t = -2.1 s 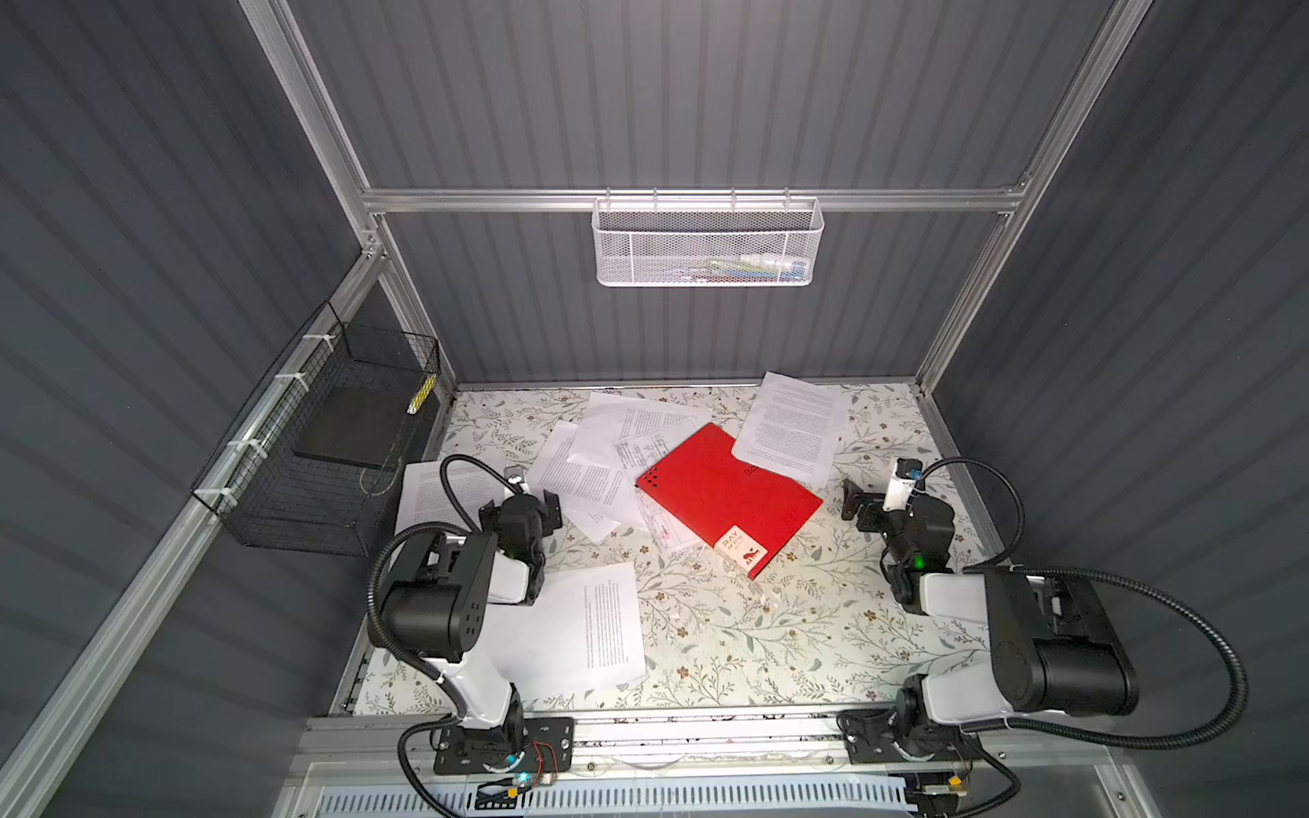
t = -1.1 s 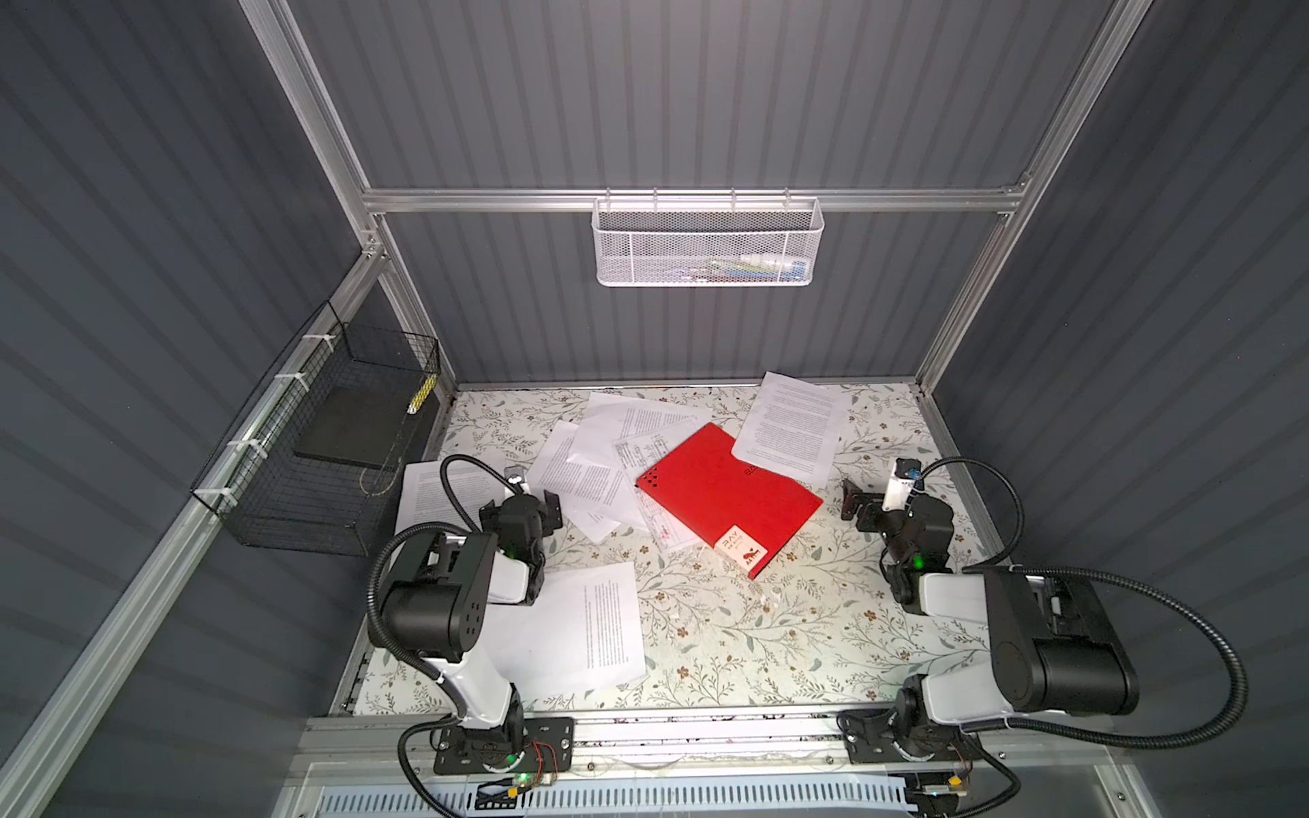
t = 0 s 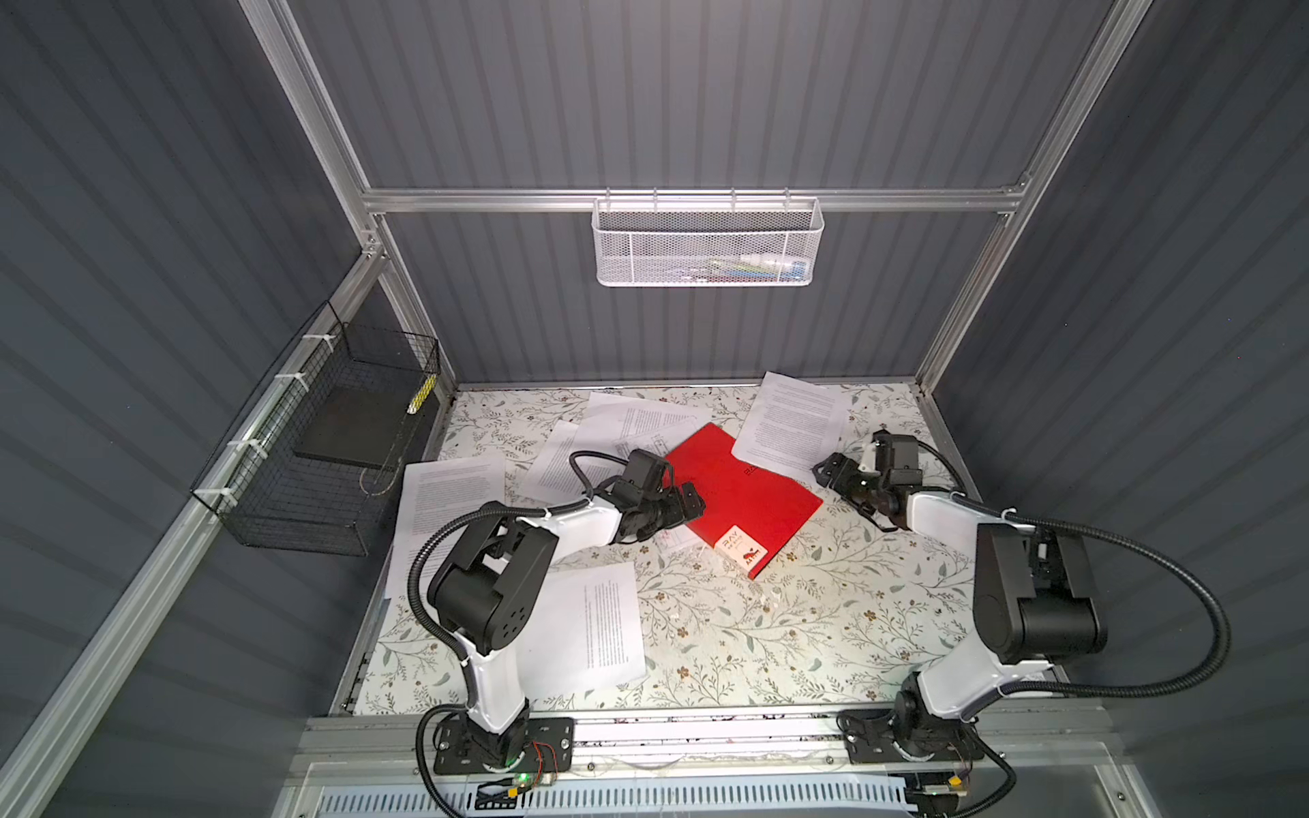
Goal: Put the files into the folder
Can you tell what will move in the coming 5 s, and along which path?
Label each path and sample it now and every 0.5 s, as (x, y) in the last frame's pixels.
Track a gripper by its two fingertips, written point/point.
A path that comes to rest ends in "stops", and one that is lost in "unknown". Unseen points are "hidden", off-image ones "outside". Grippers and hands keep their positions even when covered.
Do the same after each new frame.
red folder with black interior: (728, 497) (728, 496) (732, 496) (743, 501) (755, 511) (761, 511) (755, 503) (744, 501) stops
printed text sheet: (792, 427) (792, 427) (796, 428) (802, 430) (804, 431) (804, 431) (806, 431) (808, 422) (815, 420) (825, 429) (826, 427)
sheet with technical drawings: (675, 491) (675, 491) (677, 492) (686, 498) (697, 507) (700, 507) (693, 505) (687, 505) (682, 507) stops
robot's left gripper: (664, 523)/(704, 506) (673, 516)/(710, 495) (675, 509)/(712, 491) (695, 526)/(734, 516) (687, 532)/(729, 523) (695, 509)/(735, 499) (695, 504)/(736, 497) (692, 502)/(732, 496) (679, 509)/(718, 499) stops
robot's right gripper: (814, 468)/(843, 489) (785, 466)/(816, 483) (775, 483)/(807, 503) (763, 527)/(792, 550) (789, 494)/(825, 518) (784, 487)/(818, 511) (779, 490)/(811, 514) (775, 479)/(806, 502) (766, 479)/(784, 492) (763, 482)/(769, 486) (753, 492)/(755, 493)

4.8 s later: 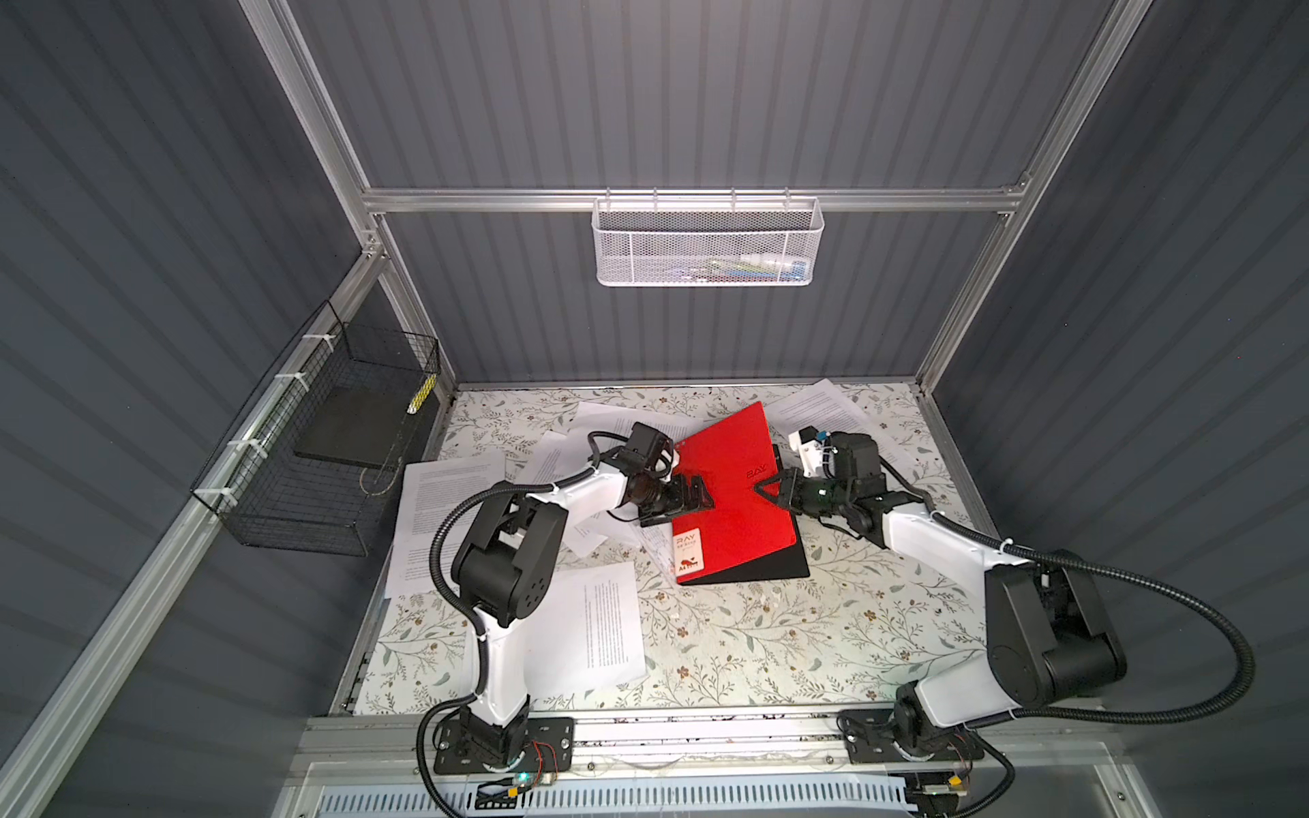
red folder with black interior: (738, 499) (747, 503) (796, 506) (830, 514) (832, 526) (820, 532) (780, 546) (767, 555) stops
robot's left gripper: (676, 519)/(715, 507) (679, 513)/(717, 502) (672, 503)/(710, 491) (671, 515)/(709, 503) (678, 502)/(716, 491) (676, 487)/(715, 477) (609, 415)/(655, 402) (676, 494)/(720, 493) (688, 554)/(731, 554) stops
robot's right gripper: (754, 487)/(757, 489) (758, 490)/(759, 490) (811, 473)/(812, 474) (847, 504)/(849, 505) (846, 506)/(848, 507) (807, 494)/(823, 499) (692, 491)/(707, 492) (774, 528)/(783, 531) (775, 561)/(781, 564) stops

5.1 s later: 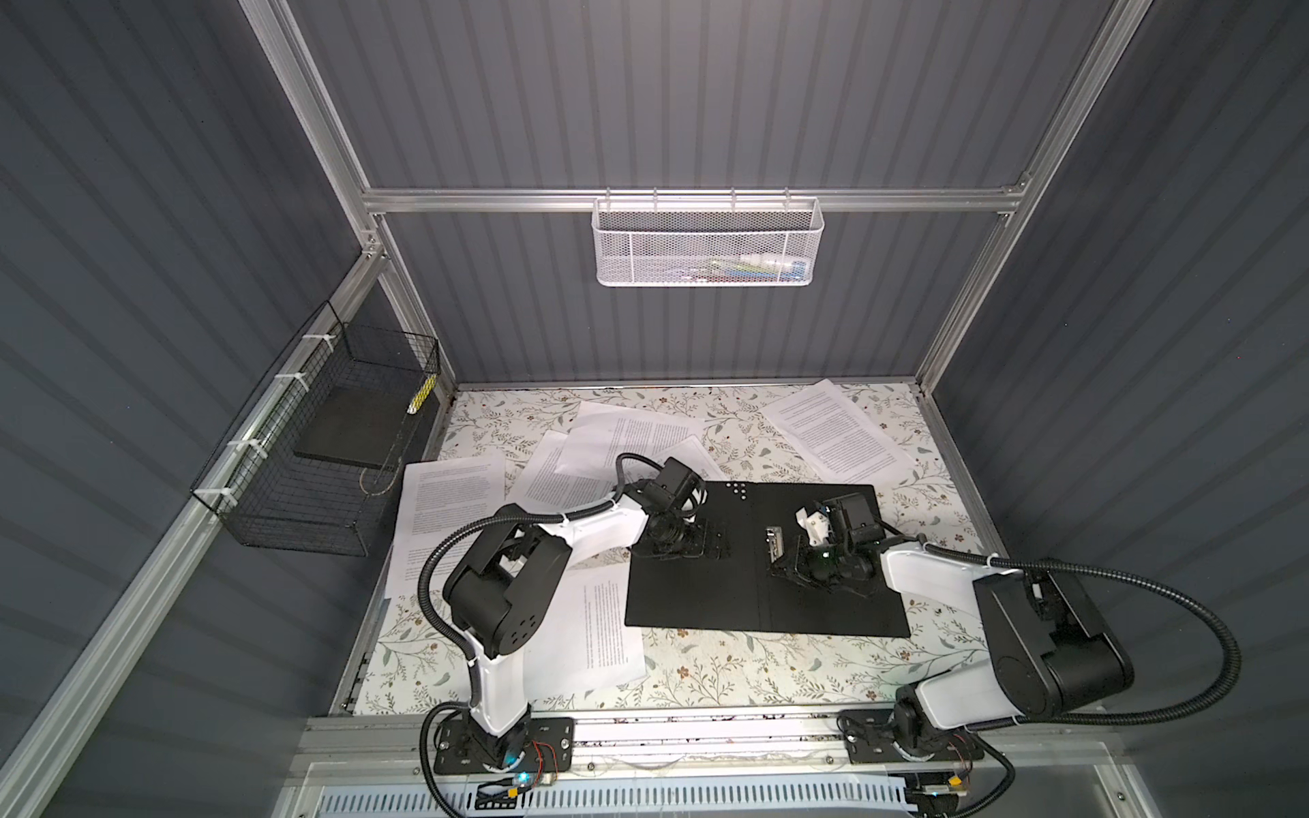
robot's left gripper: (684, 553)/(728, 553) (684, 553)/(728, 552) (683, 552)/(727, 550) (686, 548)/(729, 544) (684, 543)/(726, 538) (684, 542)/(726, 537) (684, 541)/(726, 536) (684, 541)/(726, 535) (670, 532)/(715, 527) (566, 594)/(616, 568) (552, 632)/(598, 597)
robot's right gripper: (771, 567)/(776, 570) (774, 568)/(777, 570) (775, 569)/(777, 569) (784, 565)/(784, 566) (787, 560)/(788, 561) (797, 537)/(802, 545) (801, 560)/(802, 562) (774, 535)/(775, 536) (773, 477)/(787, 490) (761, 500)/(787, 518) (756, 499)/(781, 516)

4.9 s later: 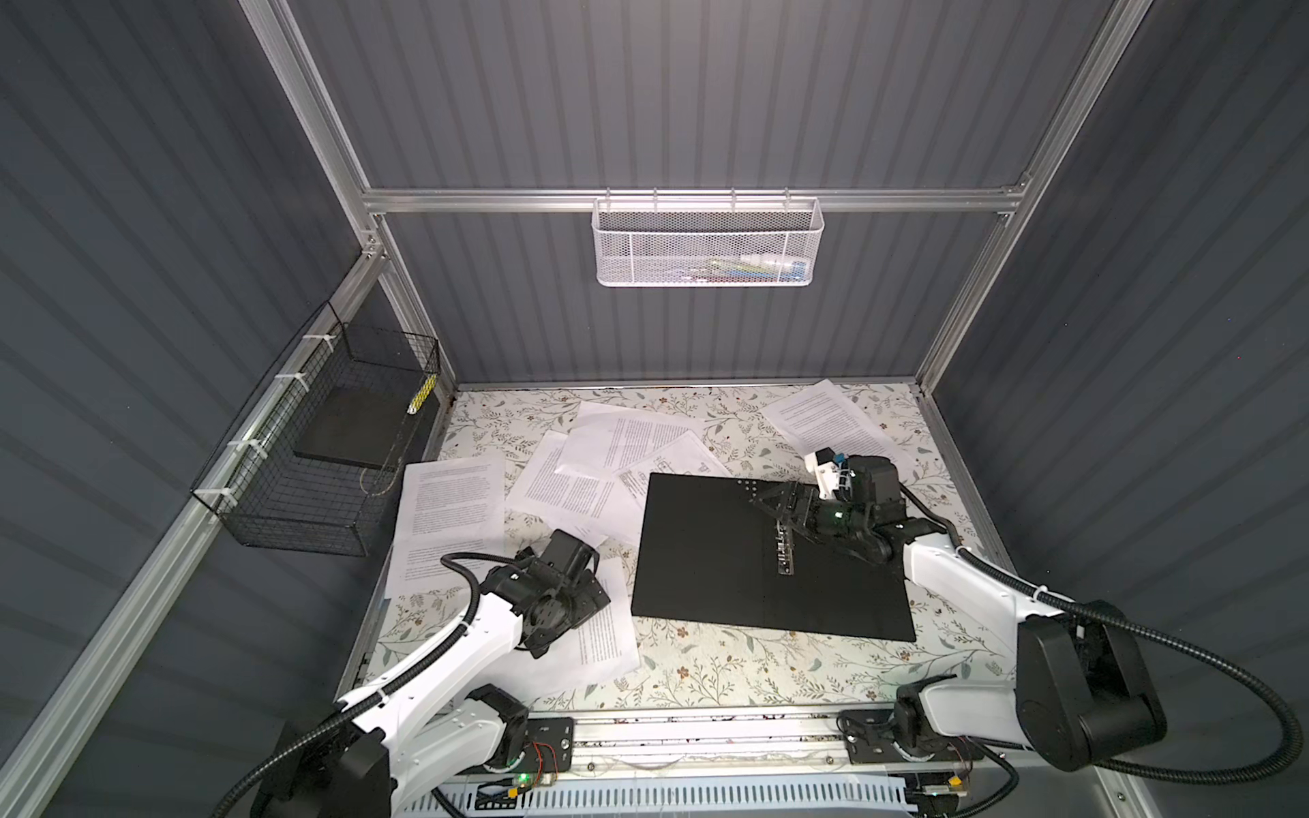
white sheet with a short paragraph: (546, 630) (557, 581) (580, 536) (604, 511) (605, 506) (605, 501) (612, 490) (620, 486) (622, 483) stops
printed text sheet: (636, 442) (636, 442) (644, 437) (654, 431) (654, 431) (654, 431) (670, 427) (685, 423) stops
printed text sheet: (575, 483) (577, 481) (587, 471) (597, 458) (597, 458) (597, 458) (613, 448) (628, 440) stops
robot's left gripper: (551, 634)/(596, 599) (553, 602)/(599, 575) (588, 518)/(631, 500) (558, 556)/(595, 520) (567, 570)/(592, 528) (585, 535)/(603, 499) (597, 514)/(614, 482) (609, 496)/(622, 477) (610, 490)/(624, 470) (571, 485)/(594, 458) (570, 484)/(592, 458)
robot's right gripper: (756, 500)/(781, 517) (756, 501)/(781, 518) (756, 501)/(781, 518) (748, 503)/(773, 519) (743, 507)/(768, 522) (741, 509)/(765, 524) (738, 510)/(762, 526) (736, 509)/(759, 526) (736, 510)/(758, 527) (735, 511)/(760, 528) (695, 470)/(713, 476)

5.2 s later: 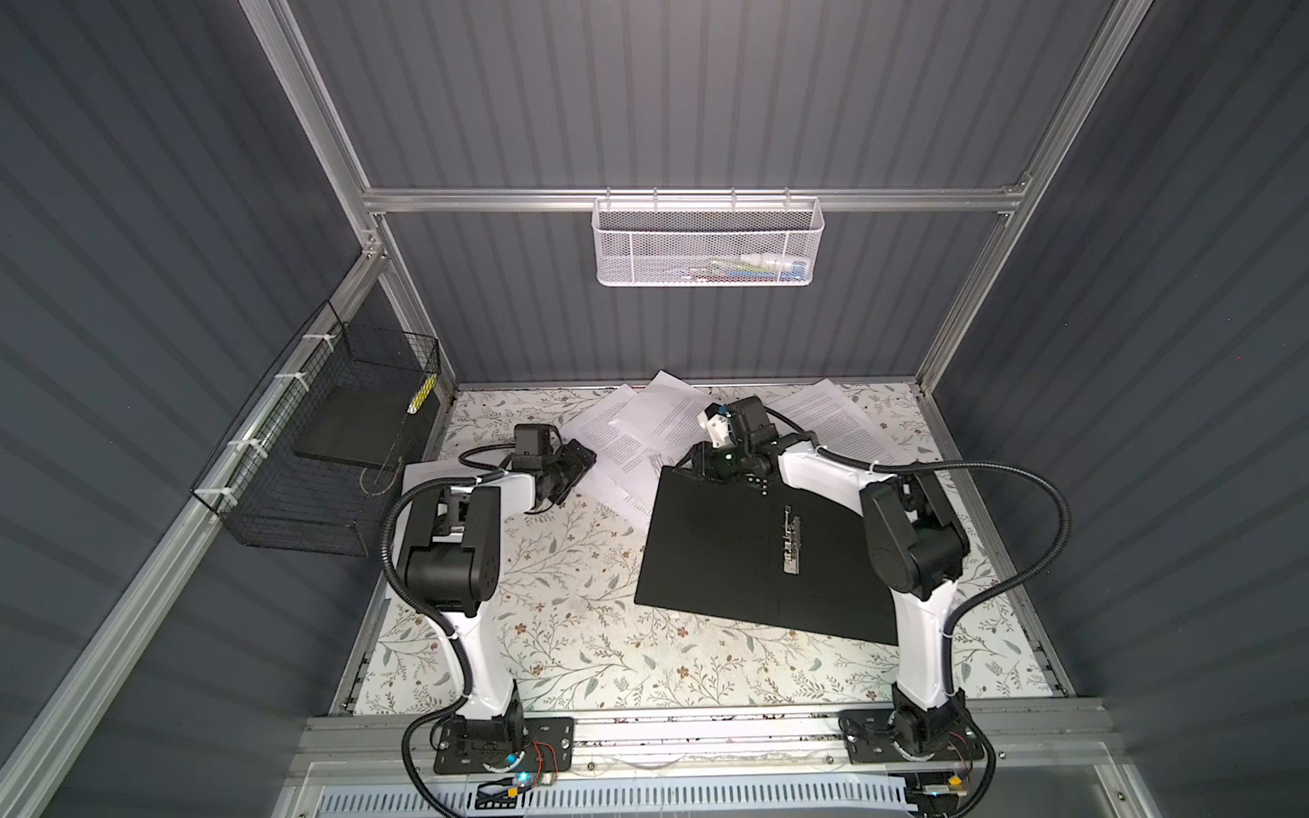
white sheet with a short paragraph: (626, 474) (631, 471) (632, 470) (632, 470) (632, 470) (611, 454) (579, 429) (645, 430) (722, 421) (720, 407) (718, 393)
robot's left gripper: (574, 482)/(595, 456) (589, 474)/(608, 446) (607, 481)/(623, 451) (609, 483)/(620, 459) (589, 472)/(595, 455) (586, 463)/(587, 462) (574, 397)/(574, 397) (665, 403)/(666, 402) (707, 392)/(707, 392) (706, 367)/(706, 367) (705, 362)/(705, 361)
robot's right gripper: (675, 469)/(688, 472) (652, 481)/(666, 483) (649, 482)/(662, 484) (645, 483)/(658, 486) (644, 484)/(657, 487) (648, 478)/(666, 483) (689, 452)/(719, 456) (740, 464)/(769, 471) (745, 448)/(764, 443) (737, 424)/(737, 419) (741, 413)/(736, 407)

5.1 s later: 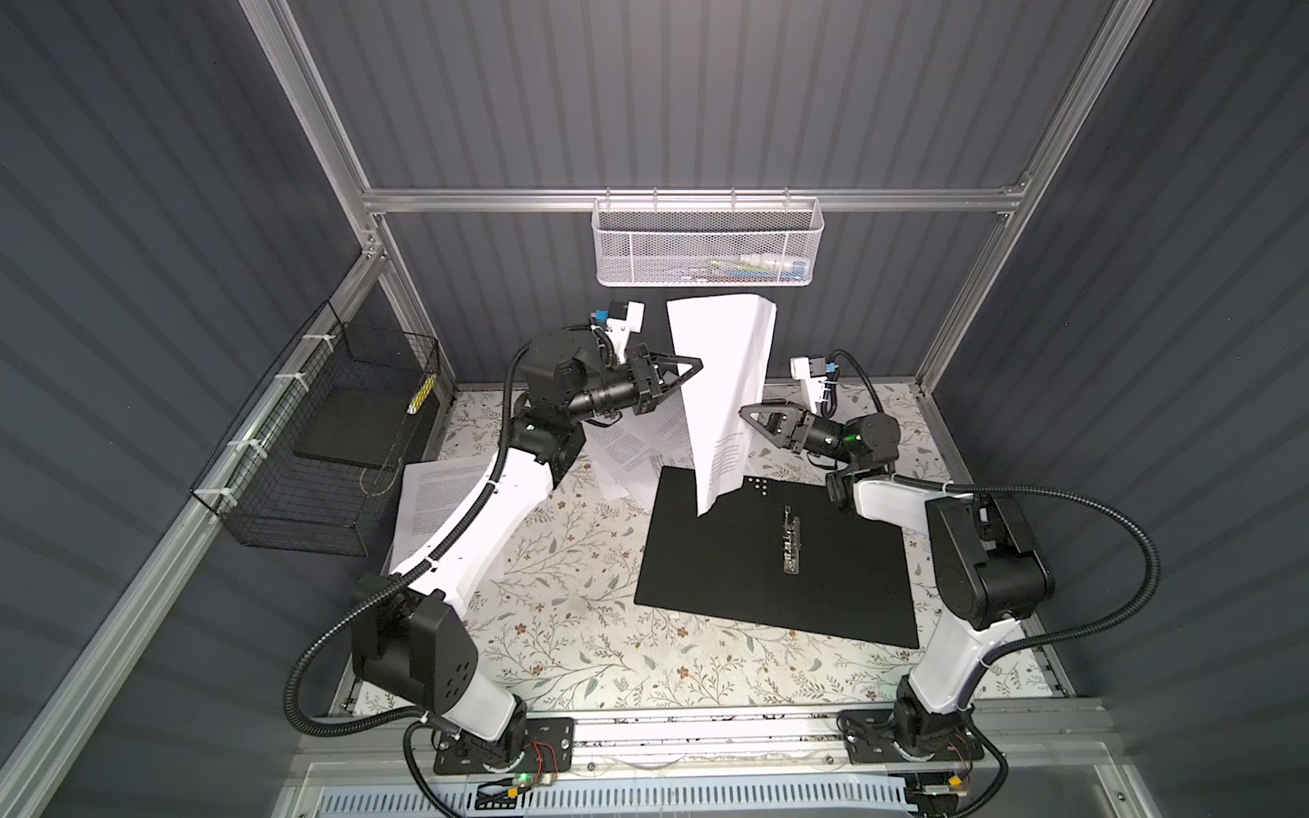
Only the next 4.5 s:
white sheet with a short paragraph: (718, 391) (713, 410) (708, 429) (696, 416) (702, 411) (776, 414) (826, 441) (823, 454) (787, 454) (805, 467)
robot's left gripper: (699, 363)/(700, 363) (667, 376)/(667, 376) (665, 394)/(665, 394) (652, 382)/(653, 382) (645, 391)/(658, 383) (677, 478)/(719, 483) (710, 526)/(752, 545) (690, 522)/(732, 540) (662, 528)/(706, 538) (633, 526)/(677, 530)
robot's right gripper: (741, 412)/(737, 408) (742, 413)/(738, 411) (741, 416)/(737, 414) (739, 422)/(736, 421) (738, 423)/(738, 423) (809, 414)/(809, 415) (859, 441)/(860, 442) (849, 449)/(850, 450) (817, 441)/(817, 442) (843, 459)/(844, 459)

